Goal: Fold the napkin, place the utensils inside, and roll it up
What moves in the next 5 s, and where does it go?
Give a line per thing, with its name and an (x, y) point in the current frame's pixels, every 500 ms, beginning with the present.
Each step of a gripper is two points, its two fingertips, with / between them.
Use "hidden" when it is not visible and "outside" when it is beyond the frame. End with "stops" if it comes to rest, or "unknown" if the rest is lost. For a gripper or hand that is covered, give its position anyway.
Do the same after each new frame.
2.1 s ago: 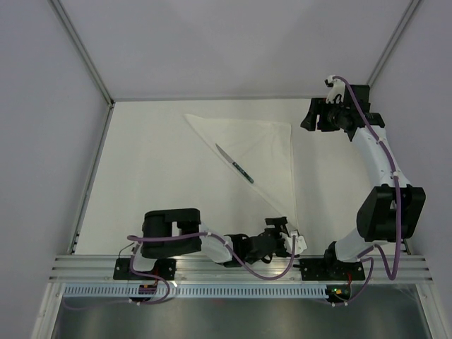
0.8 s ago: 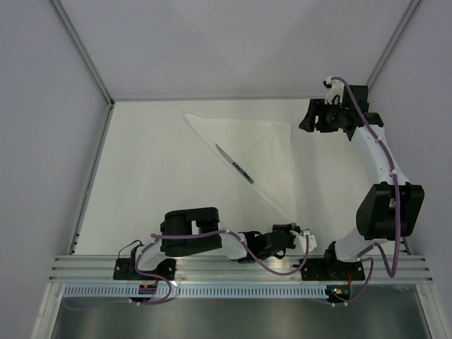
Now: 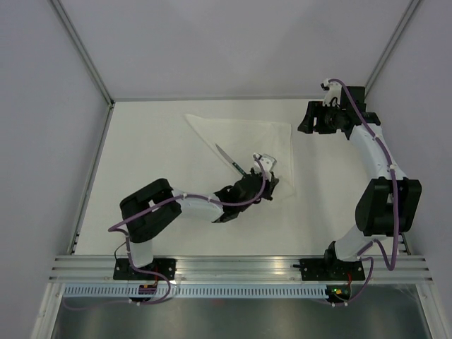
white cloth napkin: (255, 150) (252, 146) (250, 144) stops
robot's left gripper: (279, 180)/(279, 180) (241, 158)/(241, 158) (234, 148)/(234, 148) (226, 145)/(226, 145) (223, 145)/(223, 145) (220, 146)/(220, 146) (213, 145)/(218, 142) (189, 127)/(197, 121) (179, 123)/(186, 116) (183, 122)/(189, 116) (187, 120)/(187, 120)
robot's right gripper: (299, 128)/(314, 128) (298, 131)/(312, 130) (296, 132)/(310, 132) (296, 133)/(310, 132) (295, 133)/(309, 133) (295, 134)/(309, 134) (294, 134)/(308, 134) (292, 135)/(306, 135) (288, 138)/(301, 137) stops

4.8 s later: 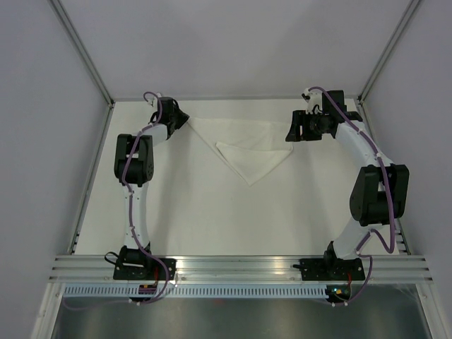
white cloth napkin: (249, 143) (246, 143) (245, 145) (246, 145) (250, 147) (253, 148) (254, 151) stops
robot's left gripper: (186, 120)/(188, 117) (184, 126)/(184, 126) (177, 130)/(177, 130) (207, 117)/(207, 117) (242, 137)/(242, 137) (252, 158)/(252, 158) (256, 169)/(256, 169) (256, 177)/(257, 178) (259, 178)/(262, 181) (262, 172)/(265, 176) (218, 141)/(225, 141)
robot's right gripper: (287, 139)/(300, 138) (286, 140)/(298, 138) (282, 143)/(294, 141) (277, 145)/(289, 143) (277, 145)/(289, 143) (277, 145)/(290, 143) (277, 146)/(289, 143) (277, 147)/(289, 144) (277, 147)/(289, 144) (277, 150)/(290, 147) (275, 151)/(287, 147)

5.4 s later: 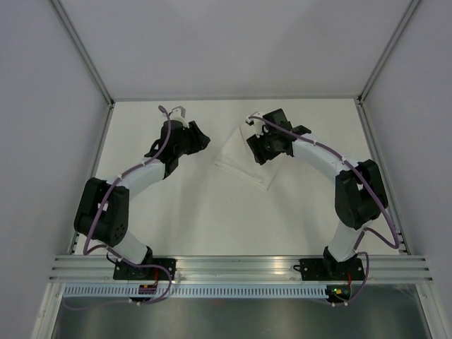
robot's left gripper: (200, 142)/(208, 139) (206, 146)/(212, 143) (216, 151)/(220, 149) (215, 163)/(218, 162) (213, 178)/(216, 176) (200, 164)/(207, 161) (186, 134)/(196, 131) (184, 138)/(195, 136) (185, 140)/(196, 137) (186, 142)/(197, 140) (185, 155)/(196, 153)
robot's right gripper: (257, 159)/(269, 152) (286, 157)/(295, 153) (291, 160)/(295, 158) (281, 156)/(285, 154) (277, 157)/(283, 153) (283, 144)/(293, 137) (255, 176)/(261, 164) (248, 188)/(252, 174) (248, 190)/(252, 176) (249, 189)/(252, 178) (248, 186)/(250, 178)

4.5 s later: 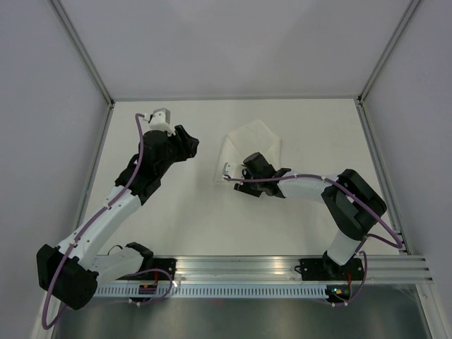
white cloth napkin: (250, 157) (250, 157) (250, 158) (251, 159) (254, 163) (261, 173) (264, 177) stops
robot's left gripper: (186, 143)/(197, 140) (185, 156)/(196, 154) (187, 159)/(196, 157) (192, 157)/(200, 158) (201, 158)/(211, 164) (237, 172)/(244, 184) (256, 186)/(259, 199) (256, 191)/(258, 206) (259, 194)/(260, 206) (260, 203)/(261, 204) (263, 203)/(263, 203)
robot's right gripper: (249, 189)/(252, 178) (248, 185)/(250, 178) (249, 183)/(249, 181) (251, 184)/(251, 182) (255, 188)/(255, 186) (261, 198)/(262, 197) (264, 203)/(264, 202) (264, 203)/(264, 202) (264, 203)/(264, 202) (264, 203)/(265, 202) (266, 203)/(267, 200)

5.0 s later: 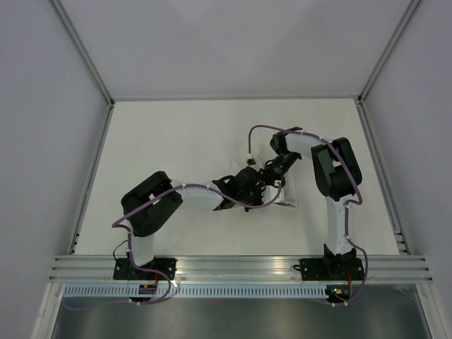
white cloth napkin: (264, 177) (262, 175) (257, 174) (251, 175) (249, 176) (248, 177) (246, 178) (244, 179) (241, 179) (240, 180) (243, 184)
robot's left gripper: (263, 203)/(263, 203) (261, 204)/(261, 204) (257, 200)/(257, 200) (254, 199)/(254, 199) (253, 201)/(253, 201) (252, 202)/(252, 202) (251, 202)/(251, 202) (250, 200)/(250, 201) (246, 190)/(247, 192) (219, 155)/(223, 158) (193, 141)/(199, 143)
robot's right gripper: (267, 202)/(268, 199) (272, 185)/(276, 179) (284, 180)/(288, 172) (272, 201)/(274, 187) (262, 209)/(262, 195) (255, 203)/(255, 195) (254, 202)/(253, 198) (252, 201)/(252, 198) (251, 202)/(250, 199) (251, 204)/(250, 202) (249, 209)/(249, 208)

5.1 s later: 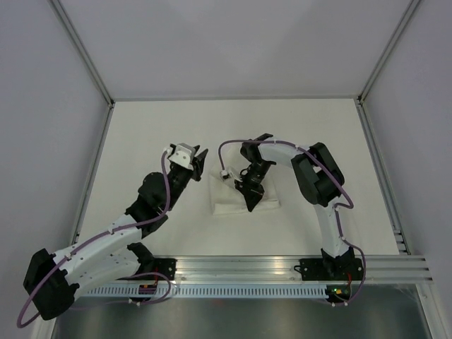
robot's left gripper: (201, 145)/(207, 148) (236, 182)/(241, 189) (245, 203)/(247, 213) (249, 206)/(250, 213) (252, 209)/(252, 209) (252, 209)/(252, 209) (250, 209)/(250, 210) (251, 209)/(251, 209) (251, 209)/(251, 209) (249, 208)/(250, 208) (236, 182)/(239, 186)
robot's right gripper: (249, 210)/(249, 209) (250, 211)/(250, 210) (250, 210)/(250, 210) (251, 210)/(251, 209) (253, 209)/(253, 208) (255, 197)/(256, 192) (274, 178)/(277, 170) (266, 214)/(266, 199) (255, 217)/(253, 203) (252, 208)/(251, 206) (252, 210)/(252, 208)

